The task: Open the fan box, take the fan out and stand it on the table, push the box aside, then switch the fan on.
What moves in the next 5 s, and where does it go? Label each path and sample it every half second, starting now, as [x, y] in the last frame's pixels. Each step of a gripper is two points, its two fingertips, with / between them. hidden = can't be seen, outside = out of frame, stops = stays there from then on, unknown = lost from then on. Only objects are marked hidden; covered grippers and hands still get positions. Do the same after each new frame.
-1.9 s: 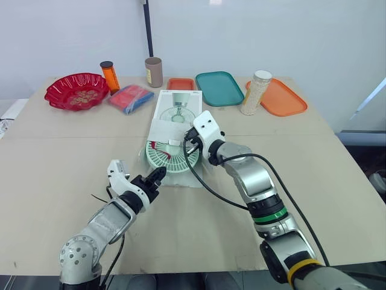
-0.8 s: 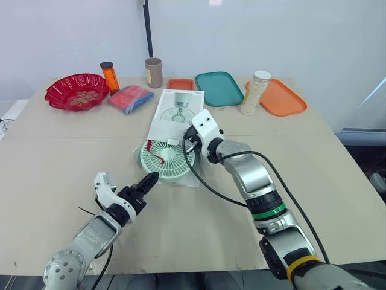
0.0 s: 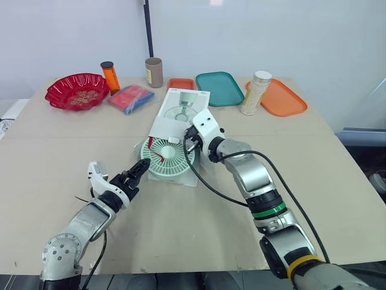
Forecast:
mint green desk fan: [171, 147] [172, 147] [172, 149] [168, 157] [162, 170] [159, 181] [159, 188] [161, 188] [158, 189] [156, 189] [155, 188]
left gripper: [148, 159]/[150, 161] [151, 153]/[153, 155] [152, 155]/[153, 157] [147, 164]/[149, 166] [142, 179]/[143, 181] [139, 194]/[141, 195] [140, 204]/[142, 206] [142, 204]/[144, 205] [138, 204]/[140, 206] [120, 205]/[122, 207] [113, 207]/[114, 208]
right gripper: [194, 135]/[191, 137] [194, 135]/[191, 138] [194, 135]/[191, 138] [193, 135]/[190, 137] [191, 134]/[188, 136] [189, 134]/[186, 136] [189, 134]/[186, 136] [190, 134]/[187, 137] [190, 134]/[187, 136] [188, 134]/[185, 137] [192, 122]/[187, 126]

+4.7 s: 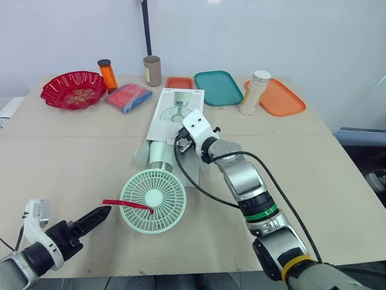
mint green desk fan: [154, 189] [156, 188] [153, 188] [154, 188] [156, 188] [158, 187] [159, 186] [162, 186] [167, 186] [170, 186] [160, 181]
left gripper: [110, 206]/[111, 208] [116, 207]/[117, 209] [100, 201]/[117, 216] [106, 186]/[115, 209] [113, 170]/[113, 202] [125, 174]/[124, 200] [138, 178]/[134, 198] [148, 181]/[143, 197] [151, 184]/[147, 199] [154, 185]/[151, 200] [143, 178]/[141, 197]
right gripper: [186, 135]/[183, 137] [197, 111]/[191, 115] [220, 130]/[212, 160] [223, 140]/[221, 175] [225, 151]/[229, 189] [223, 151]/[227, 189] [221, 150]/[224, 189] [219, 149]/[222, 188] [221, 146]/[222, 184] [221, 144]/[223, 182] [223, 138]/[223, 174]

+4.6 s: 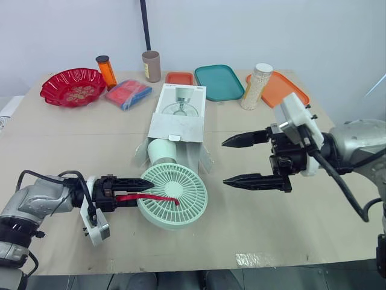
mint green desk fan: [171, 185] [157, 180] [144, 175] [115, 162] [77, 143] [68, 128] [69, 126] [68, 129] [70, 133] [70, 134] [66, 132]
left gripper: [155, 185]/[151, 200] [140, 176]/[139, 196] [124, 167]/[126, 191] [89, 155]/[99, 176] [41, 142]/[64, 154] [28, 129]/[57, 137] [35, 129]/[62, 137] [37, 138]/[64, 141] [44, 145]/[70, 146] [54, 157]/[80, 157] [56, 172]/[84, 171]
right gripper: [221, 144]/[223, 182] [223, 137]/[223, 172] [225, 129]/[224, 161] [220, 124]/[218, 156] [210, 120]/[207, 154] [201, 111]/[195, 144] [198, 112]/[194, 147] [190, 115]/[184, 149] [187, 119]/[182, 153] stops

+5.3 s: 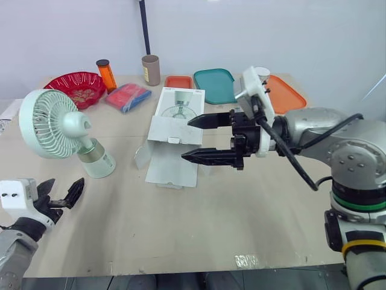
white cardboard fan box: [176, 133] [176, 132] [174, 132] [174, 135] [174, 137] [181, 141] [212, 150] [244, 159] [270, 171] [288, 180] [317, 180]
left gripper: [55, 179]/[84, 178] [78, 190]/[101, 205] [108, 173]/[127, 196] [117, 169]/[136, 191] [126, 164]/[145, 186] [136, 159]/[154, 181] [148, 156]/[164, 180] [161, 152]/[174, 179] [172, 152]/[182, 181] [176, 160]/[183, 191] [177, 164]/[183, 196]
right gripper: [187, 124]/[181, 156] [194, 134]/[185, 164] [207, 143]/[191, 166] [205, 141]/[193, 157] [202, 139]/[195, 148] [206, 140]/[203, 143] [240, 153]/[237, 156] [274, 166]/[271, 169] [305, 180]/[302, 183] [327, 190]/[323, 193] [353, 193]/[350, 196]

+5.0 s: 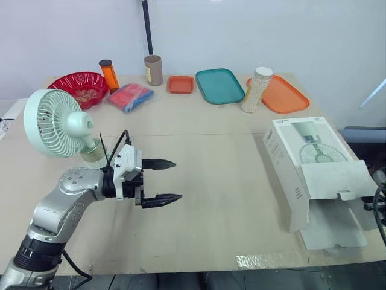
left gripper: [177, 164]/[183, 196] [176, 164]/[183, 195] [175, 166]/[182, 196] [160, 175]/[172, 205] [137, 185]/[155, 211] [79, 194]/[109, 210] [40, 179]/[78, 187] [36, 158]/[75, 161] [40, 146]/[78, 148] [35, 137]/[75, 138] [39, 138]/[70, 138]
right gripper: [353, 193]/[350, 196] [356, 188]/[345, 196] [375, 191]/[353, 213] [300, 153]/[282, 179] [236, 125]/[222, 155] [215, 140]/[206, 173] [204, 143]/[197, 176] [199, 140]/[191, 174] [198, 139]/[190, 172] stops

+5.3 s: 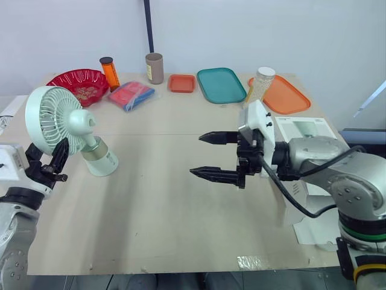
mint green desk fan: [70, 129] [95, 122] [122, 107] [128, 113] [135, 120] [137, 122] [138, 123] [138, 123] [139, 126] [139, 125] [138, 116]
left gripper: [41, 139]/[67, 138] [66, 127]/[92, 127] [92, 110]/[118, 110] [99, 115]/[124, 116] [107, 121]/[131, 123] [108, 123]/[133, 124] [109, 123]/[134, 125] [110, 124]/[134, 126] [85, 122]/[118, 126] [75, 125]/[109, 133] [86, 137]/[113, 151]
right gripper: [198, 138]/[189, 170] [200, 138]/[188, 167] [188, 132]/[170, 157] [177, 128]/[161, 148] [167, 123]/[151, 138] [161, 125]/[149, 135] [156, 128]/[148, 134] [154, 129]/[148, 134] [156, 132]/[150, 137] [156, 131]/[150, 137] [157, 125]/[151, 132]

